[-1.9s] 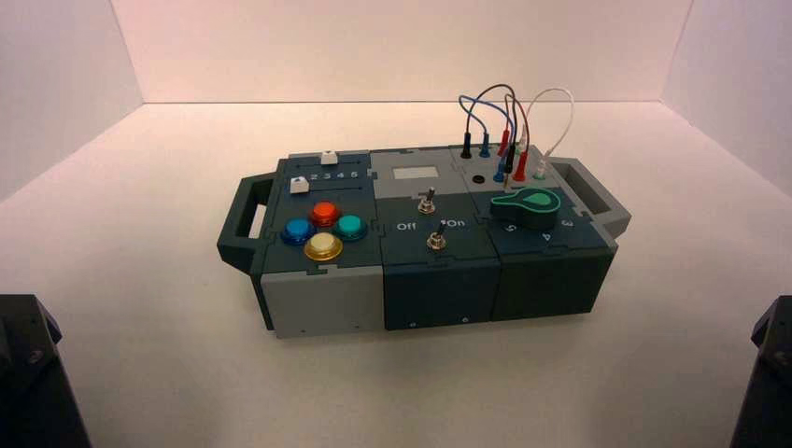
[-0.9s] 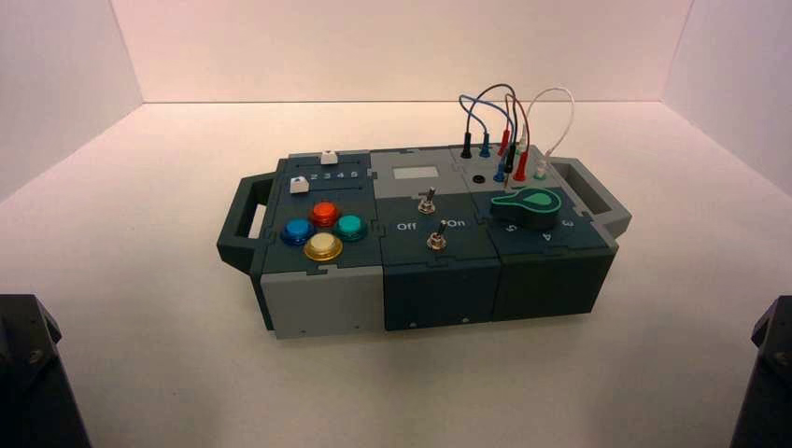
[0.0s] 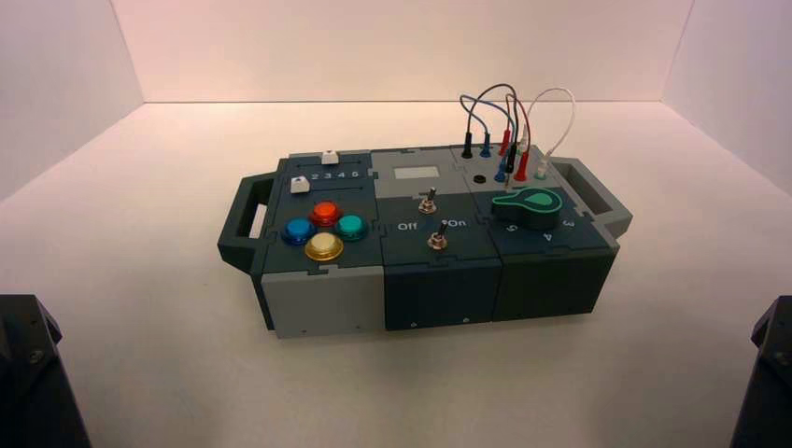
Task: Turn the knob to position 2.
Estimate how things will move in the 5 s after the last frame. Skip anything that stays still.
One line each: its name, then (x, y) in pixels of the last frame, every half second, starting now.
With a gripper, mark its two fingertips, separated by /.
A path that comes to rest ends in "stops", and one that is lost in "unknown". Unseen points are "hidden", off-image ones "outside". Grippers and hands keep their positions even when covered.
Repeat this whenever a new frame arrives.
left gripper: outside (251, 9)/(257, 5) (319, 51)/(328, 46) (389, 128)/(398, 125) (435, 169)/(443, 167) (474, 200)/(481, 200) (484, 212)/(491, 212) (493, 224)/(501, 224) (495, 224)/(503, 224) (496, 221)/(503, 221) (496, 218)/(504, 218)
right gripper: outside (760, 0)/(766, 2) (749, 9)/(757, 19) (746, 19)/(754, 30) (746, 22)/(754, 33) (746, 22)/(755, 33) (747, 21)/(755, 32) stops

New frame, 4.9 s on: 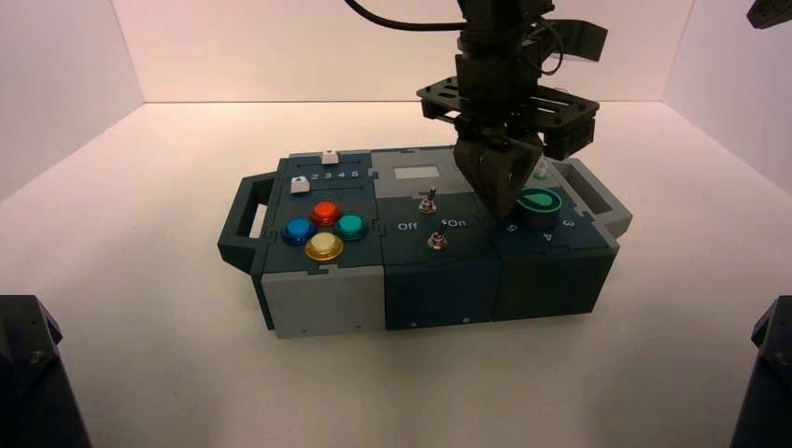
left gripper: (496, 219)/(504, 219) (497, 212)/(504, 212) (498, 205)/(505, 205) (501, 198)/(507, 198) (506, 191)/(512, 191) (511, 185)/(517, 185) (514, 181)/(520, 181) (514, 181)/(520, 181) (517, 183)/(523, 183) (523, 189)/(530, 189) (531, 190)/(538, 190)

